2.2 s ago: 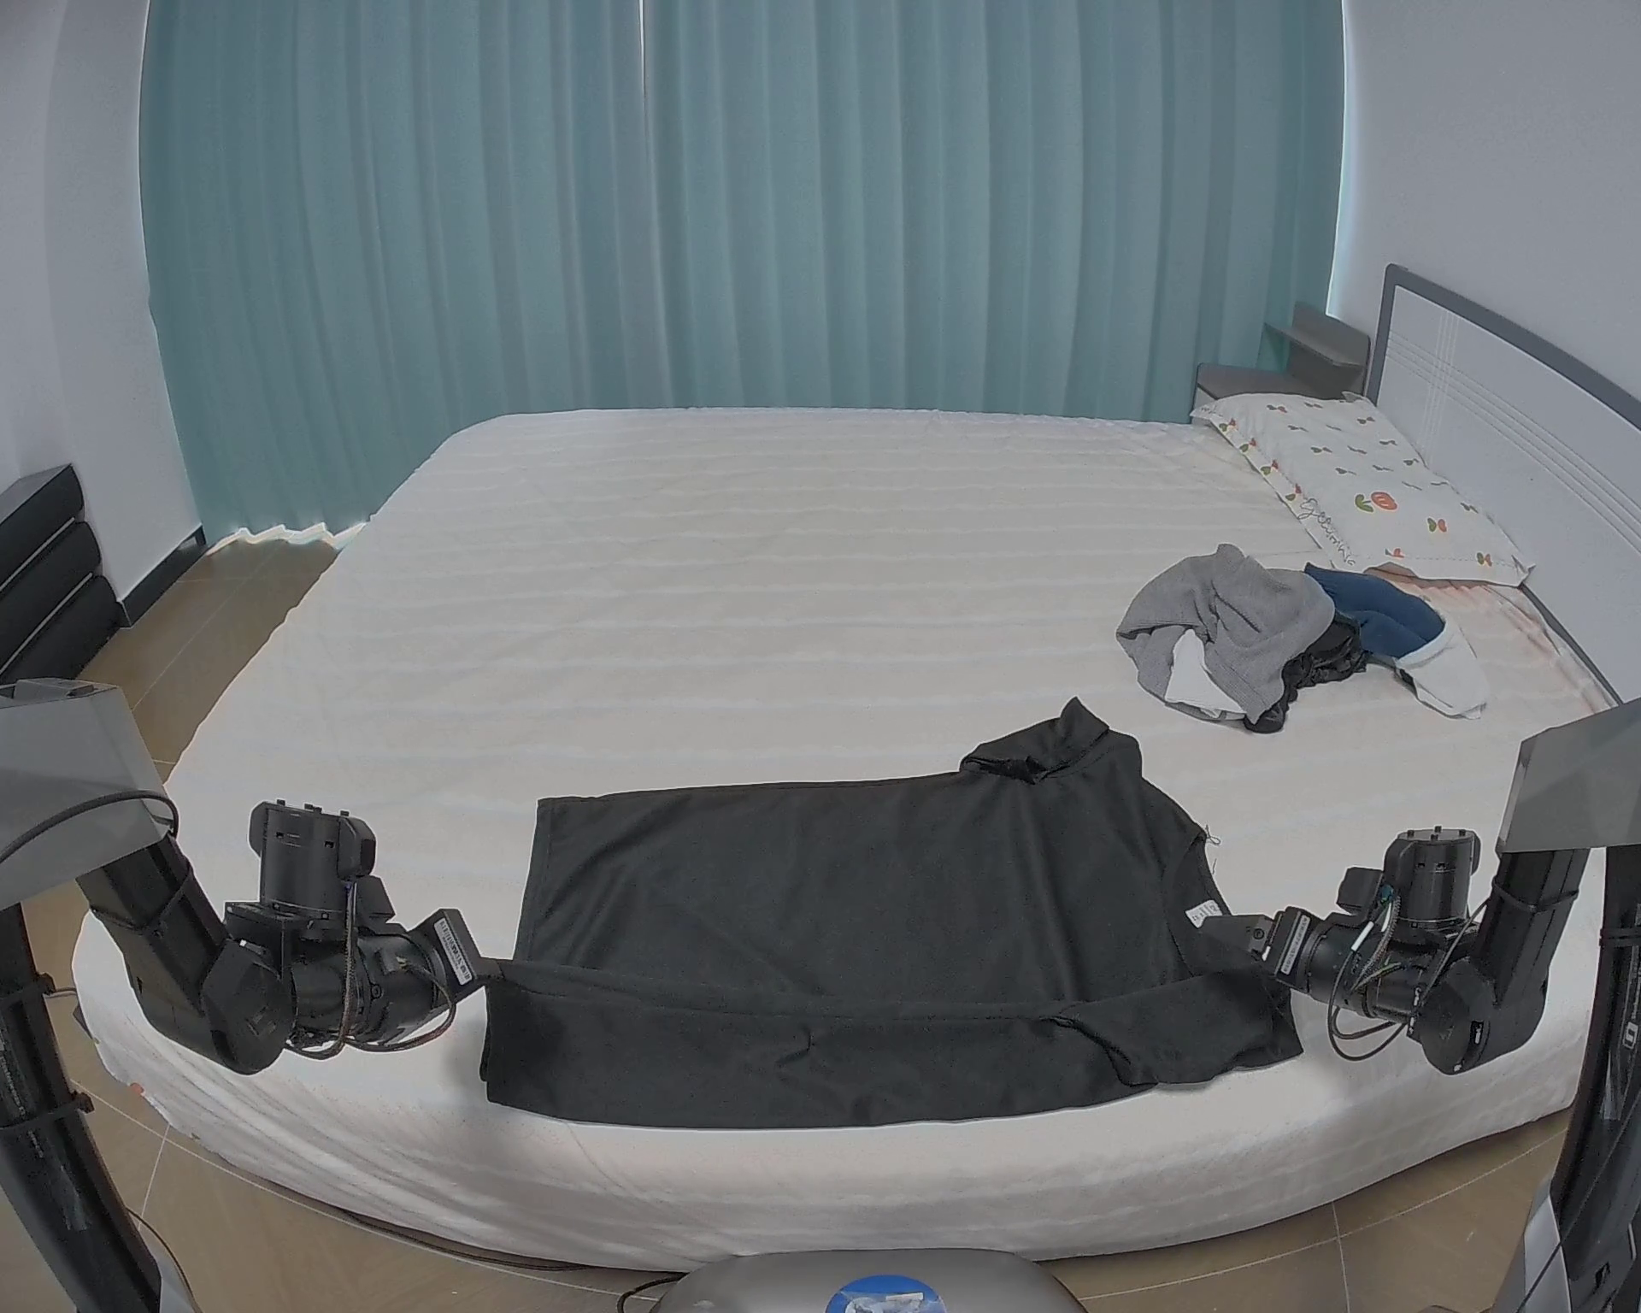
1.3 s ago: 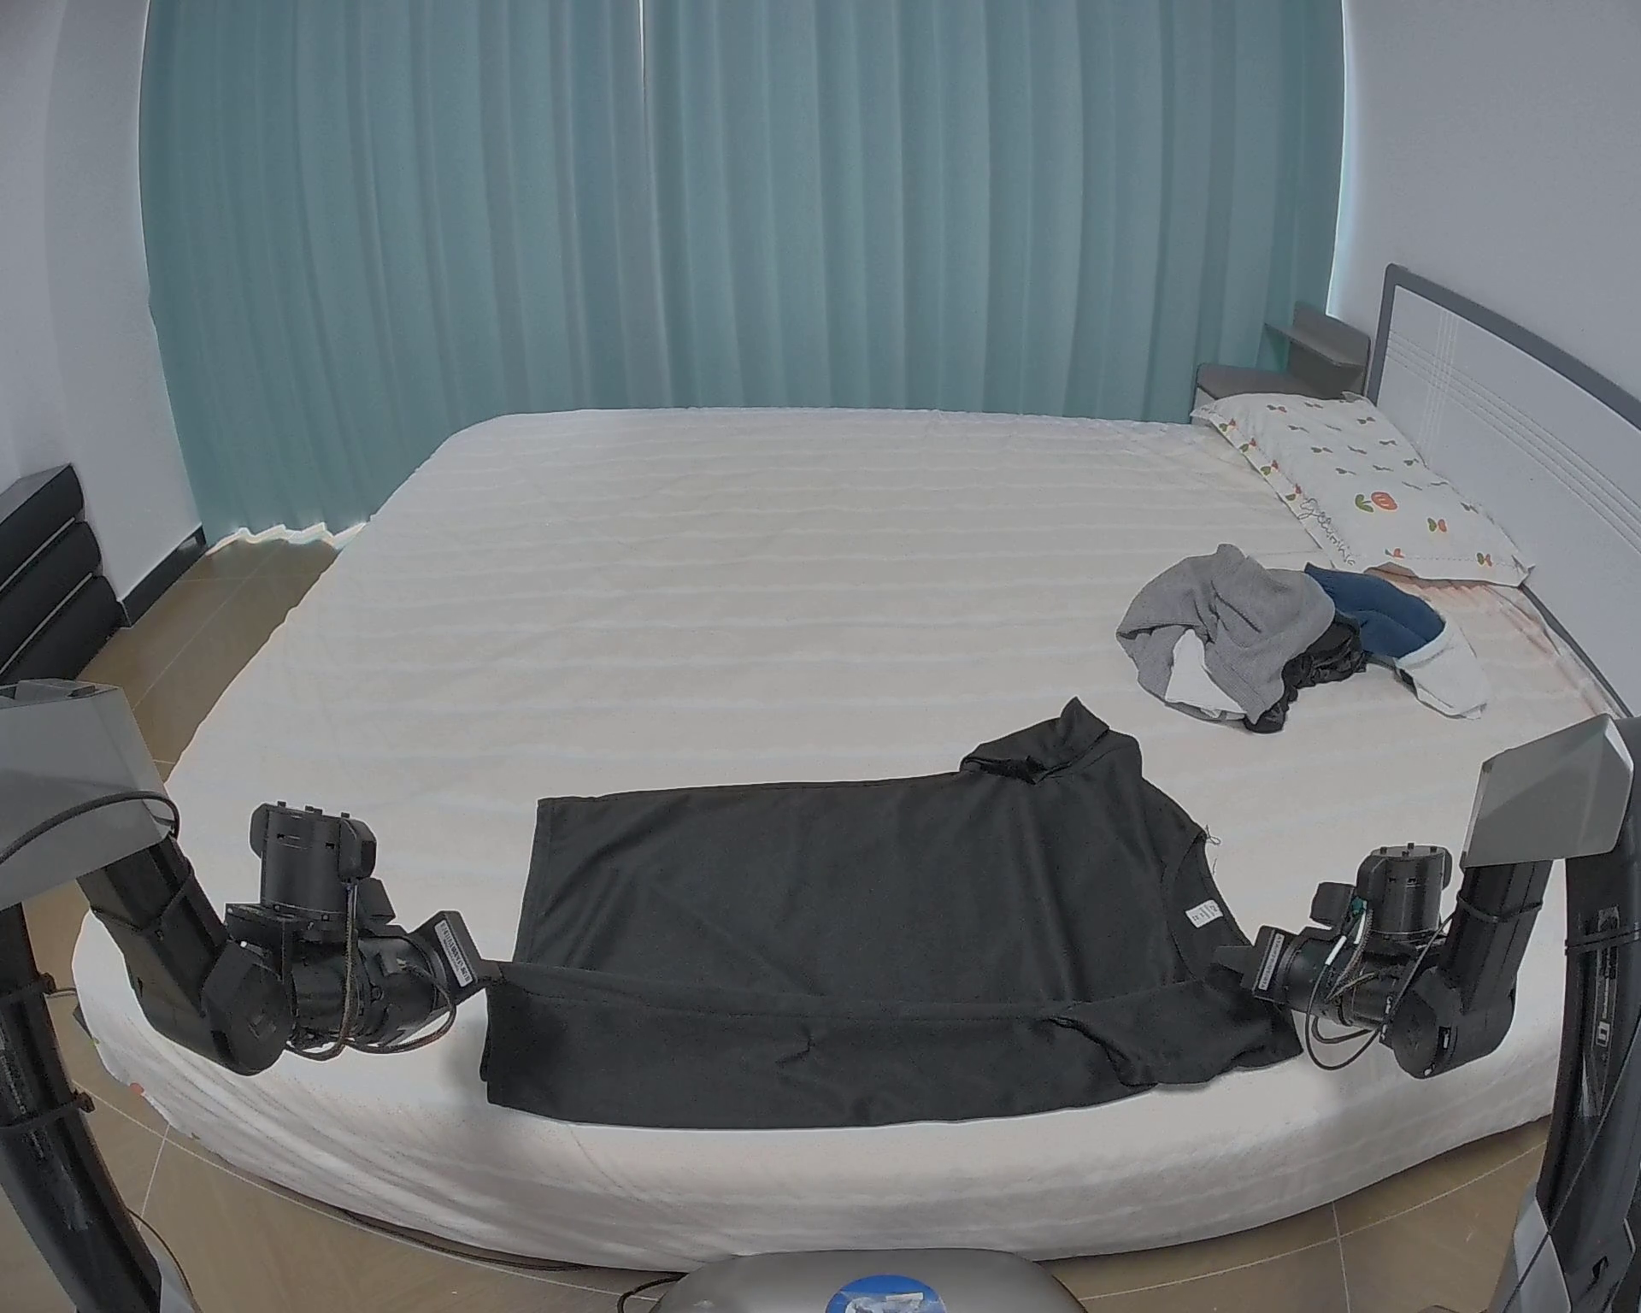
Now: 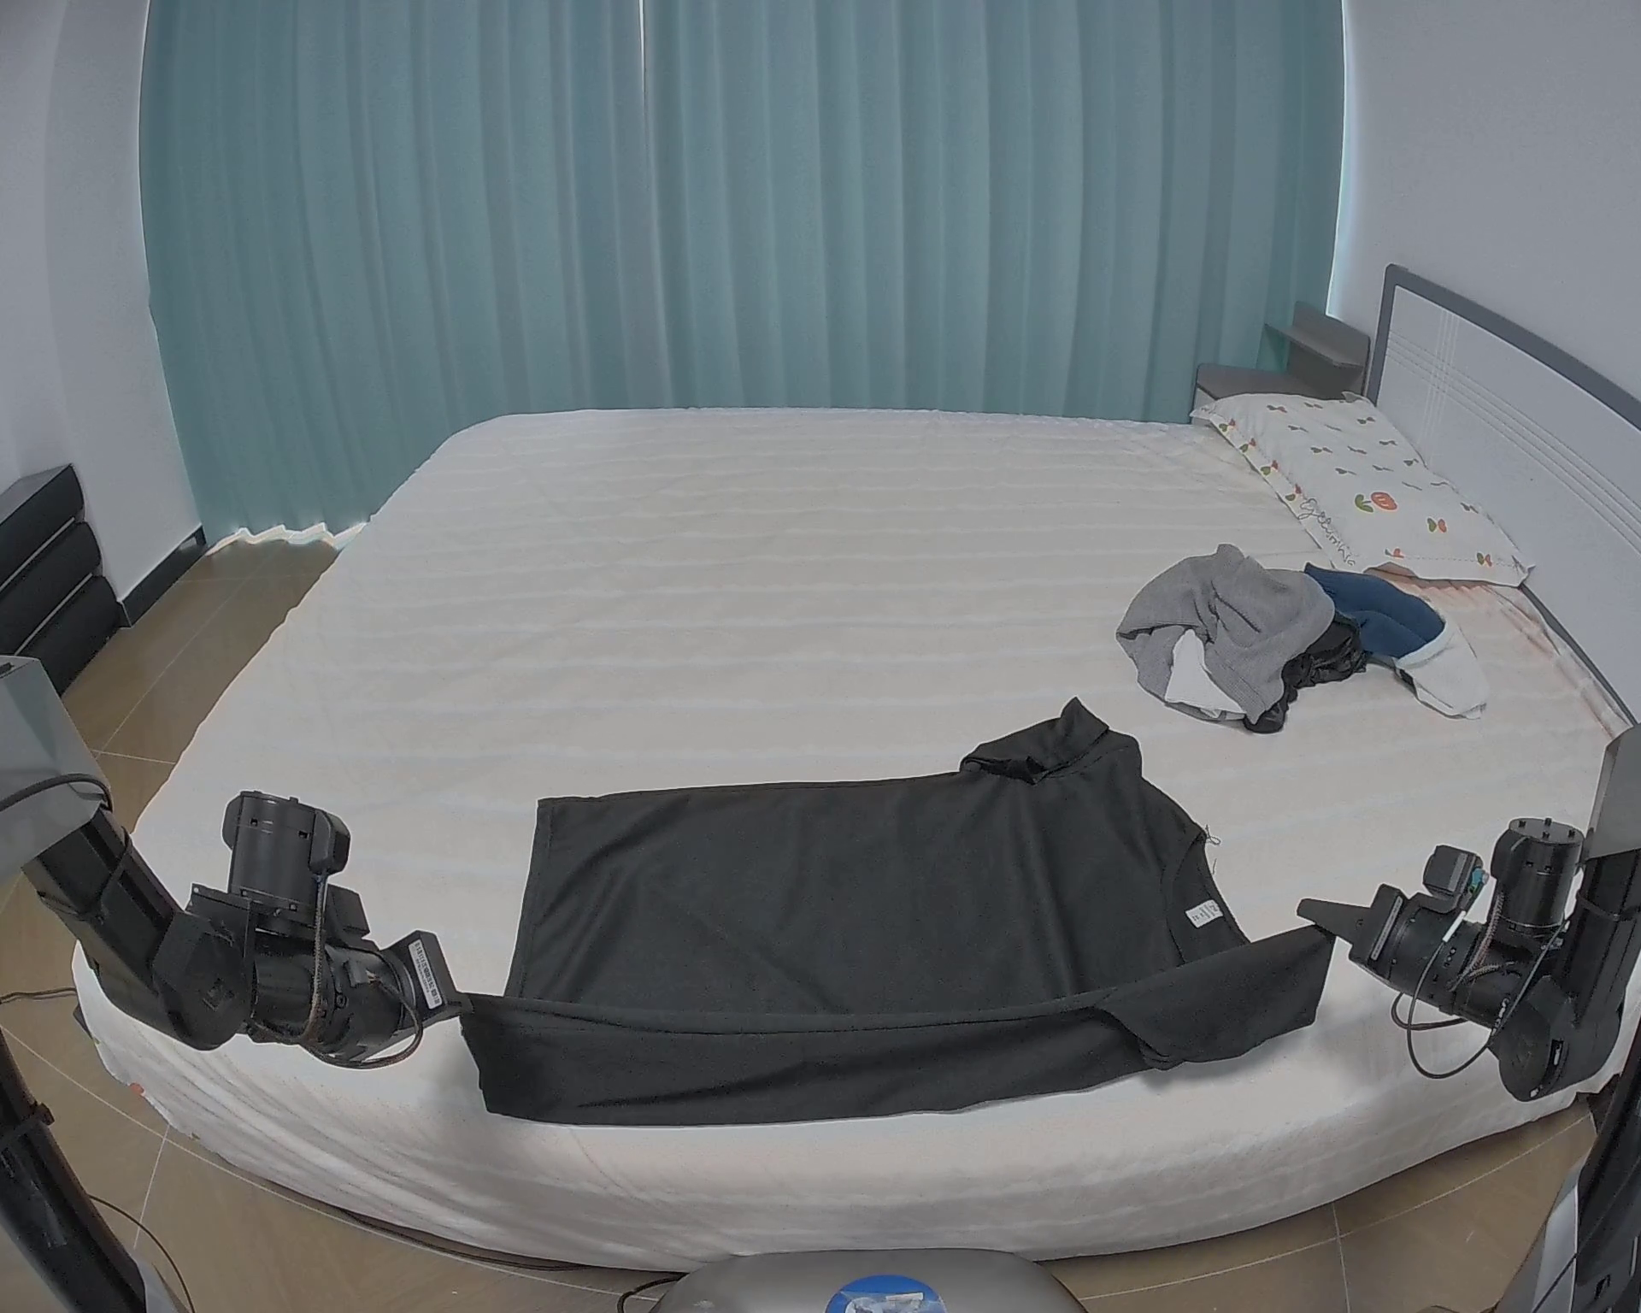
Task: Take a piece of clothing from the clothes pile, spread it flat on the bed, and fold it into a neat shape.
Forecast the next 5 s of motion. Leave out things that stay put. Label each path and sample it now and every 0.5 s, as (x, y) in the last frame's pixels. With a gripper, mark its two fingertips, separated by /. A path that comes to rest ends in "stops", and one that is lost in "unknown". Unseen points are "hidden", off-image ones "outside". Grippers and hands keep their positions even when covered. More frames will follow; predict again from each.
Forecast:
black shirt: (890, 933) (889, 933) (887, 932) (887, 931) (887, 931) (887, 931) (887, 931) (885, 942) (880, 961) (876, 980) (868, 991)
robot's left gripper: (461, 1007)/(466, 1004) (468, 984)/(473, 981) (489, 979)/(494, 976) (493, 982)/(498, 980) (506, 984)/(511, 981) (507, 983)/(513, 980) (465, 1009)/(555, 957) (458, 1002)/(544, 942) (458, 1001)/(542, 938) (461, 1005)/(544, 940) (457, 931)/(533, 857)
robot's right gripper: (1311, 896)/(1313, 898) (1298, 890)/(1301, 892) (1262, 878)/(1265, 880) (1243, 888)/(1245, 890) (1243, 881)/(1246, 883) (1239, 887)/(1242, 889) (1218, 870)/(1265, 908) (1249, 833)/(1276, 900) (1234, 853)/(1263, 920) stops

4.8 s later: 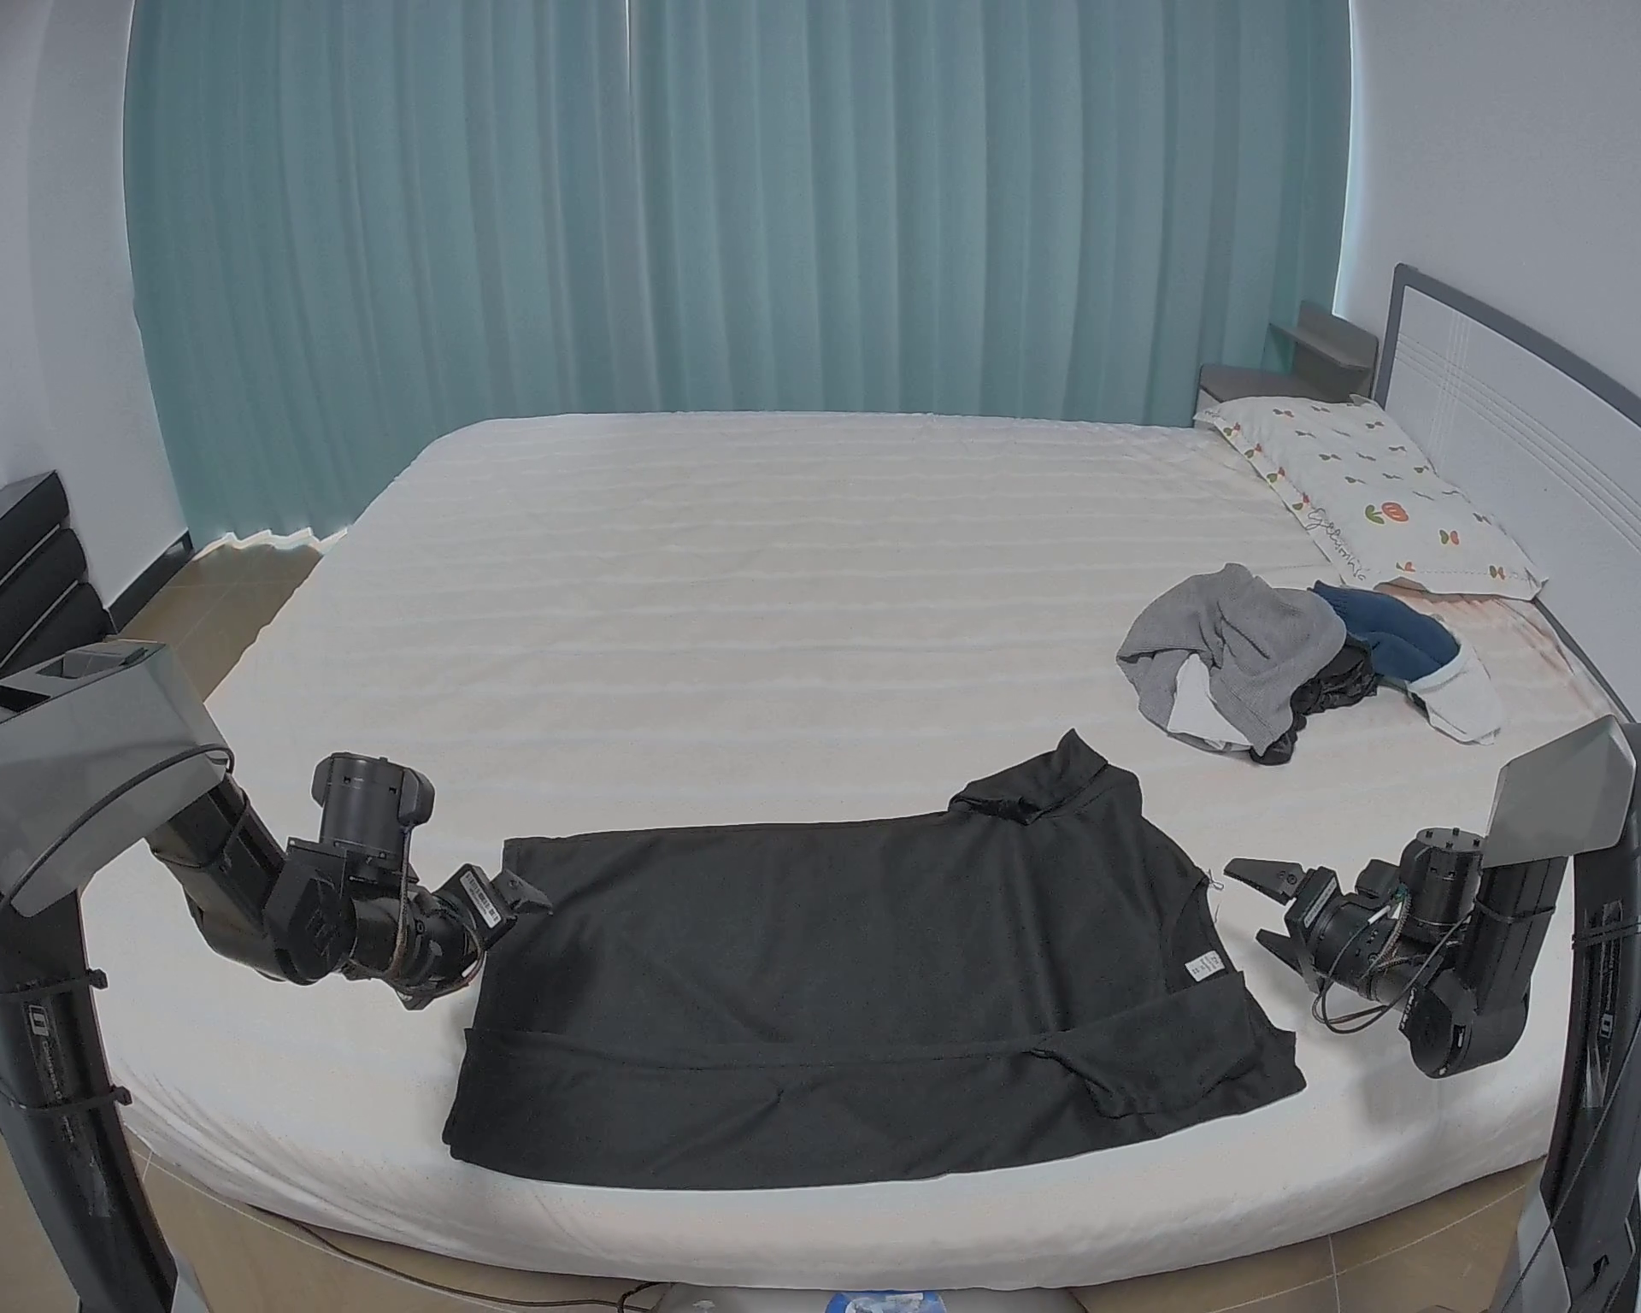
robot's left gripper: (460, 973)/(539, 901) (473, 872)/(547, 806) (497, 844)/(570, 798) (506, 863)/(568, 824) (518, 836)/(522, 832) (511, 832)/(516, 828) (509, 849)/(514, 845) (494, 840)/(499, 836) (492, 836)/(497, 832) (490, 831)/(494, 827) (487, 808)/(491, 804)
robot's right gripper: (1232, 858)/(1261, 925) (1230, 859)/(1259, 925) (1222, 863)/(1253, 929) (1221, 865)/(1252, 931) (1225, 844)/(1260, 907) (1172, 786)/(1224, 839) (1113, 738)/(1177, 781) (1083, 753)/(1147, 792) (1082, 745)/(1147, 785) (1115, 772)/(1118, 774) (1143, 748)/(1146, 750)

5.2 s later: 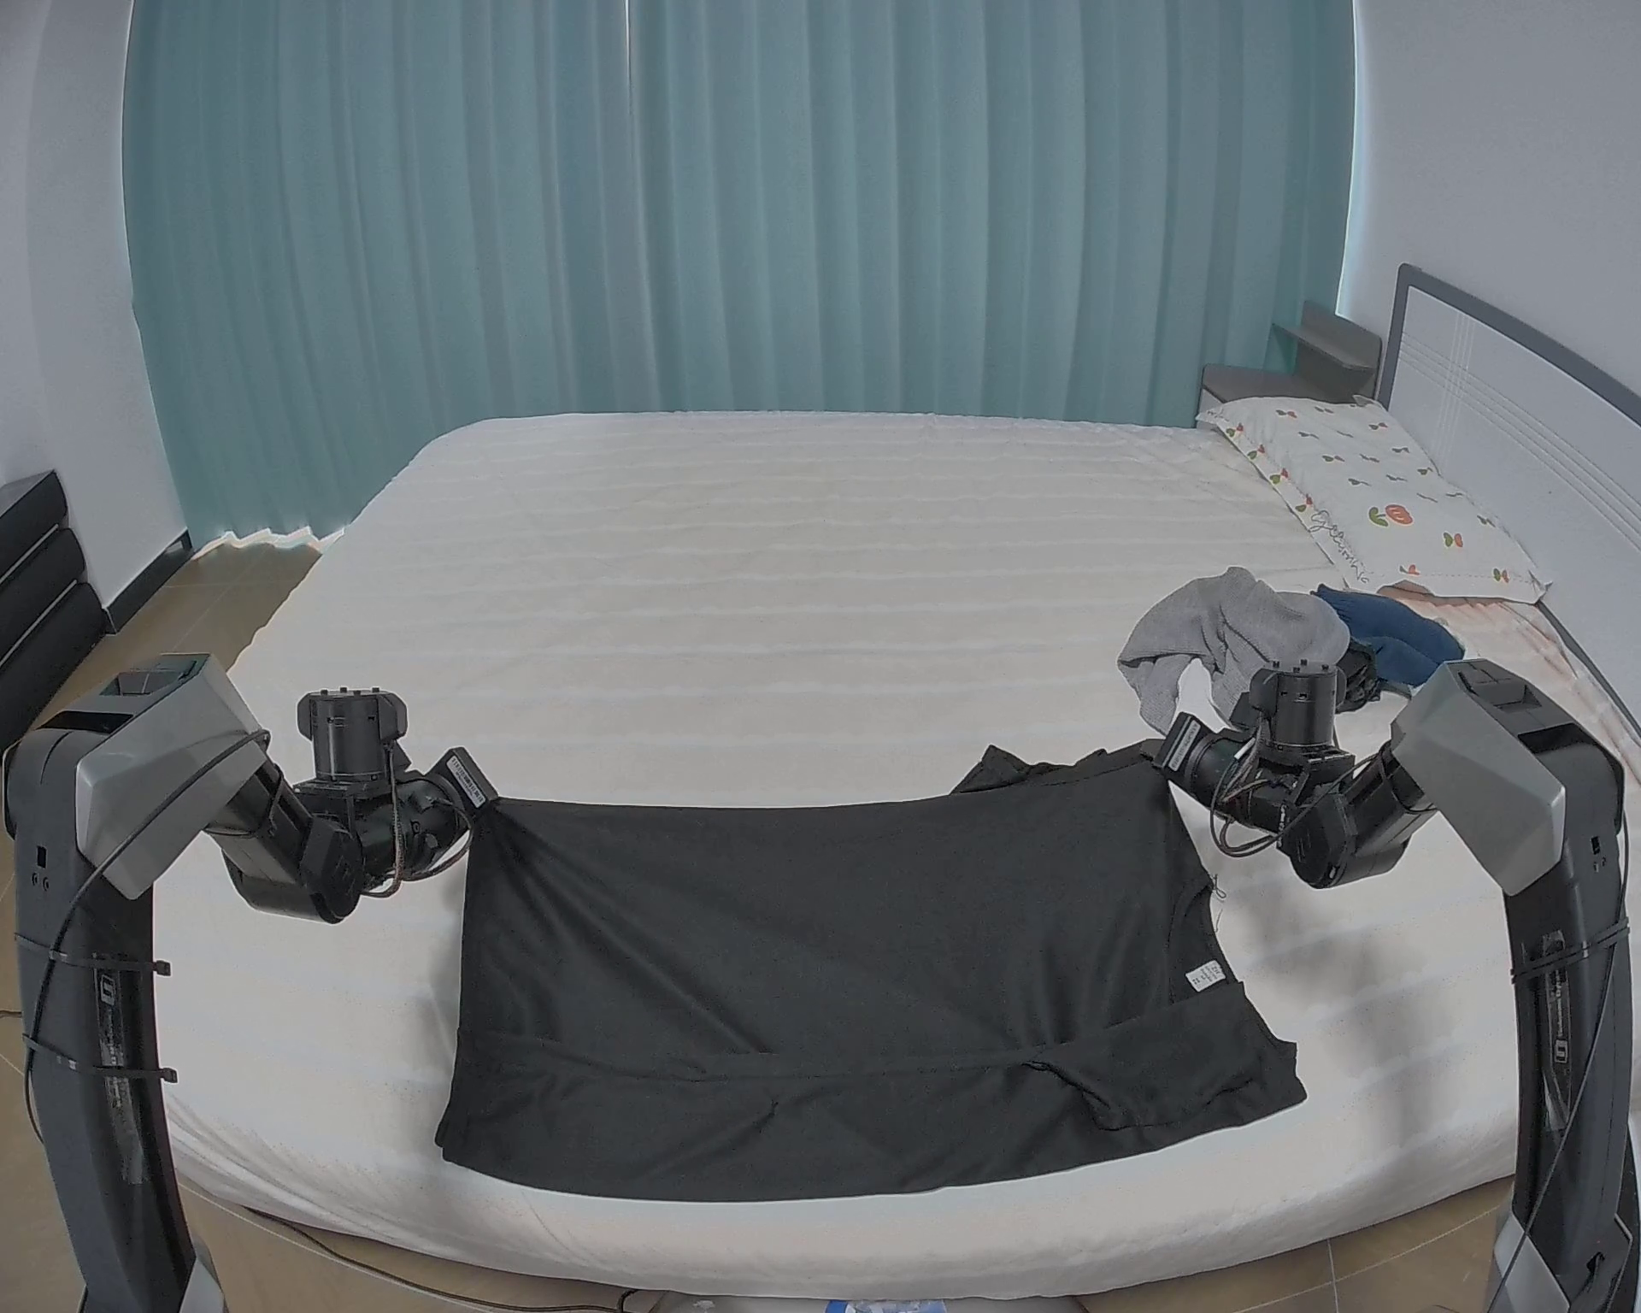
black shirt: (856, 980) (855, 965) (856, 966) (858, 973) (860, 980) (862, 987) (864, 1010) (869, 1033) stops
robot's left gripper: (484, 797)/(489, 792) (476, 781)/(481, 776) (474, 778)/(478, 774) (477, 797)/(481, 793) (475, 804)/(480, 800) (471, 822)/(476, 819) (468, 867)/(474, 864) (460, 949)/(466, 949) (465, 1007)/(472, 1008) (462, 1017)/(477, 1018) (409, 998)/(506, 1006)
robot's right gripper: (1158, 734)/(1161, 737) (1183, 730)/(1187, 733) (1187, 720)/(1190, 723) (1186, 737)/(1189, 740) (1201, 744)/(1203, 747) (1207, 772)/(1210, 775) (1210, 834)/(1213, 836) (1221, 917)/(1224, 918) (1218, 956)/(1221, 956) (1217, 963)/(1222, 964) (1203, 916)/(1262, 938)

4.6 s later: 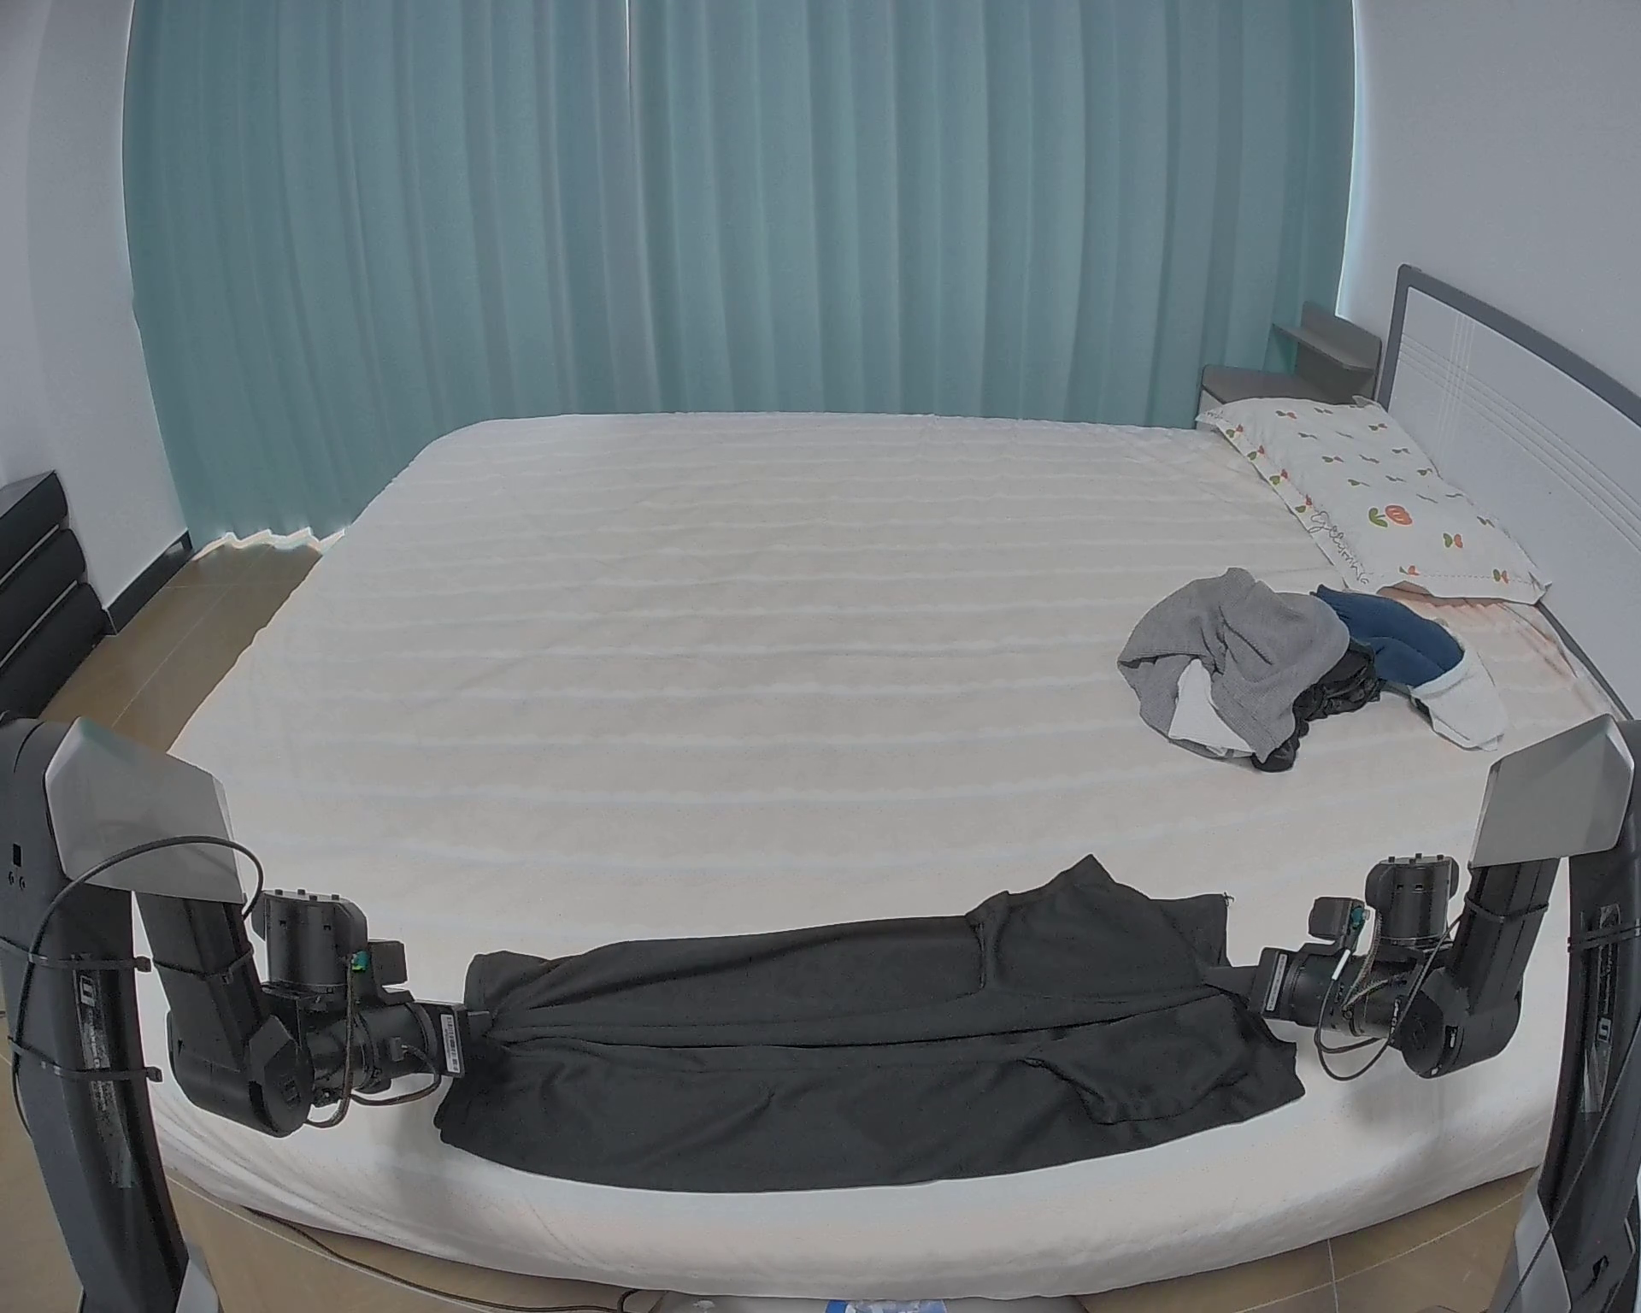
robot's left gripper: (448, 1018)/(493, 1022) (402, 987)/(499, 994) (436, 955)/(523, 923) (482, 961)/(557, 922) (482, 948)/(487, 946) (456, 930)/(460, 927) (458, 929)/(462, 926) (459, 934)/(464, 931) (460, 937)/(464, 934) (425, 964)/(498, 906) (441, 1020)/(526, 965)
robot's right gripper: (1211, 961)/(1228, 964) (1210, 900)/(1267, 926) (1211, 845)/(1254, 901) (1204, 853)/(1244, 914) (1206, 860)/(1246, 921) (1208, 861)/(1248, 923) (1196, 851)/(1239, 912) (1198, 870)/(1216, 894) (1217, 866)/(1220, 869) (1206, 834)/(1248, 899) (1223, 842)/(1262, 911)

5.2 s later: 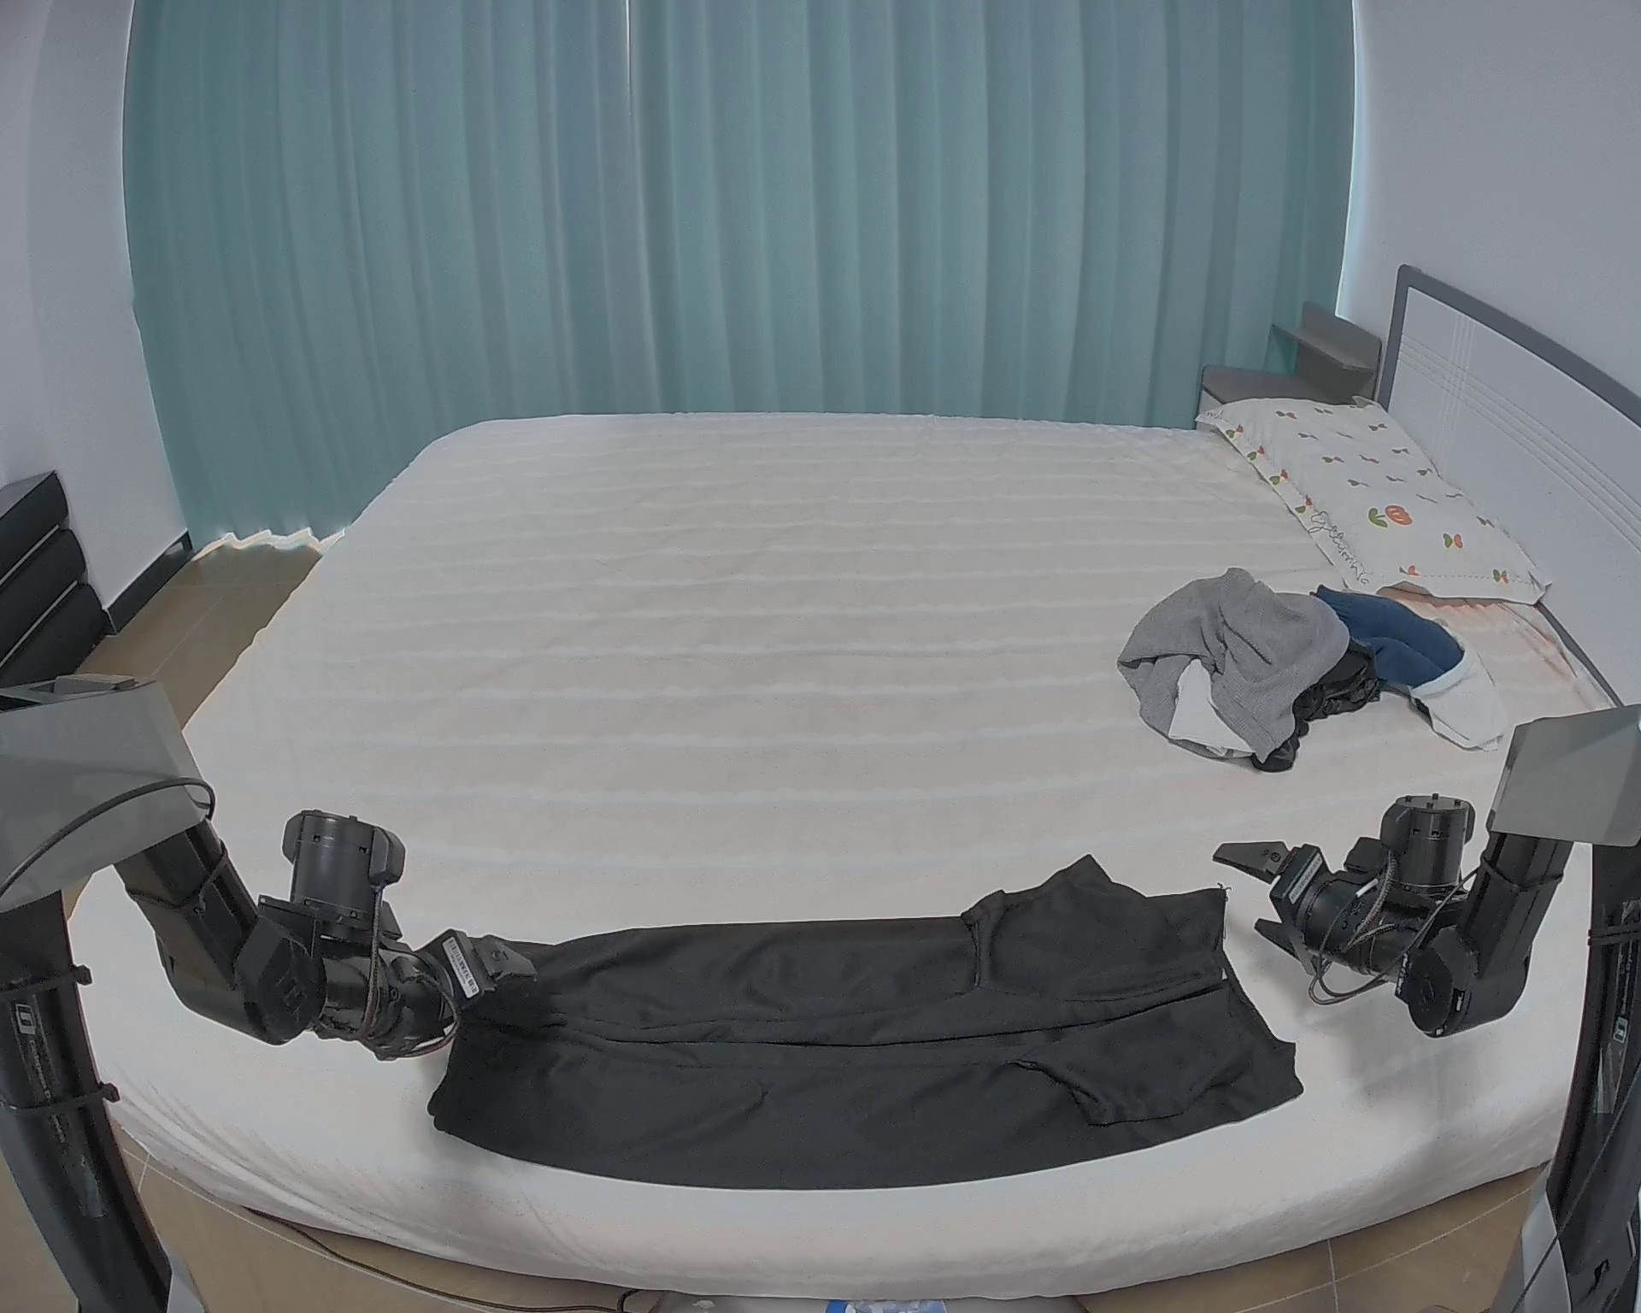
robot's left gripper: (441, 1025)/(528, 970) (464, 1005)/(486, 991) (464, 986)/(470, 982) (464, 942)/(469, 938) (464, 939)/(469, 935) (464, 937)/(469, 933) (464, 935)/(469, 931) (464, 913)/(469, 909) (452, 828)/(456, 823) (440, 949)/(446, 947) (444, 1001)/(450, 1000)
robot's right gripper: (1224, 843)/(1263, 913) (1220, 852)/(1263, 920) (1183, 884)/(1237, 951) (1134, 893)/(1196, 962) (1111, 942)/(1182, 1005) (1111, 952)/(1185, 1013) (1158, 969)/(1166, 975) (1164, 929)/(1168, 933) (1188, 817)/(1191, 821) (1187, 947)/(1192, 949) (1179, 1000)/(1183, 1002)

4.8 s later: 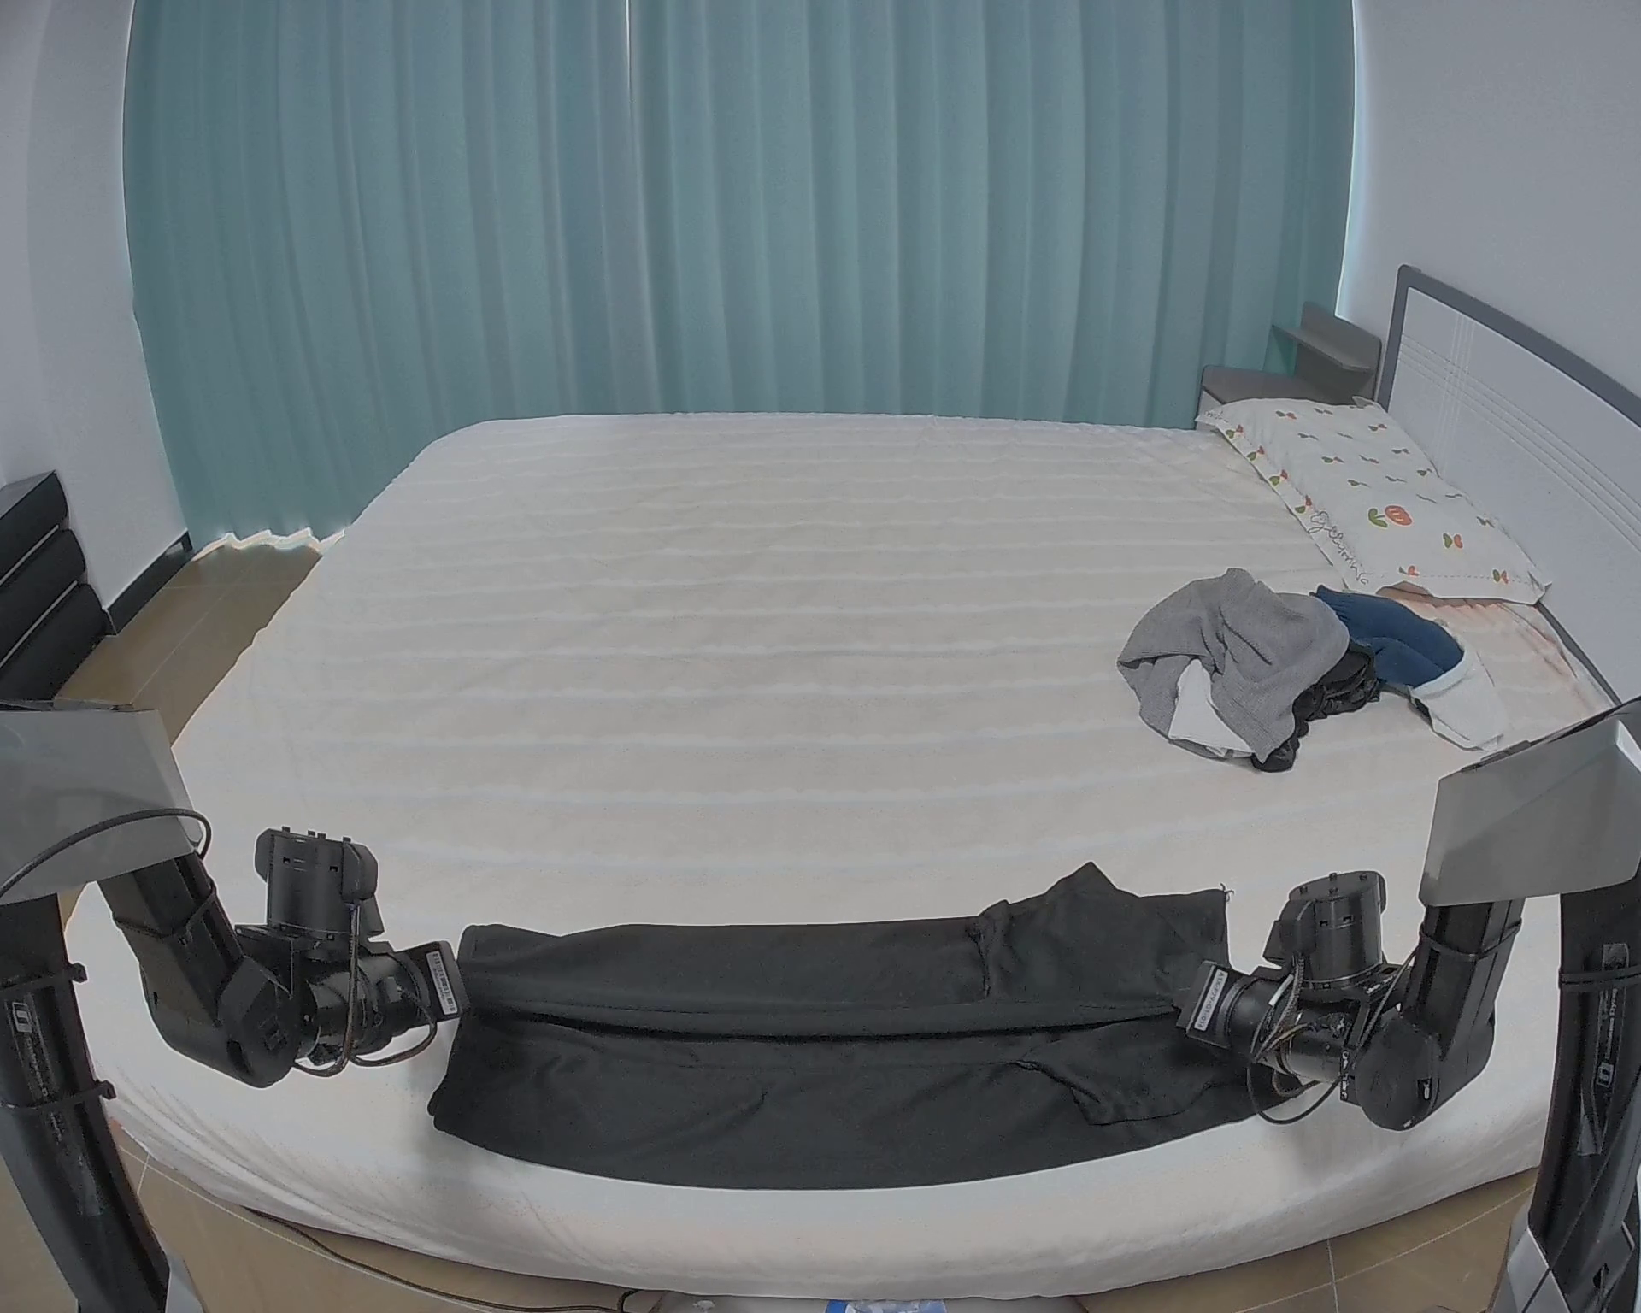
robot's left gripper: (443, 990)/(449, 988) (427, 1011)/(473, 1002) (399, 1006)/(498, 981) (415, 974)/(505, 930) (416, 970)/(506, 927) (414, 971)/(504, 927) (408, 972)/(497, 927) (410, 979)/(498, 935) (423, 977)/(508, 929) (457, 953)/(537, 901) (471, 925)/(475, 921)
robot's right gripper: (1181, 989)/(1186, 991) (1169, 1001)/(1190, 1008) (1153, 900)/(1234, 938) (1135, 868)/(1204, 908) (1148, 906)/(1179, 922) (1185, 934)/(1189, 936) (1201, 968)/(1206, 969) (1204, 988)/(1209, 989) (1181, 948)/(1253, 975) (1216, 881)/(1274, 928) (1228, 874)/(1284, 923)

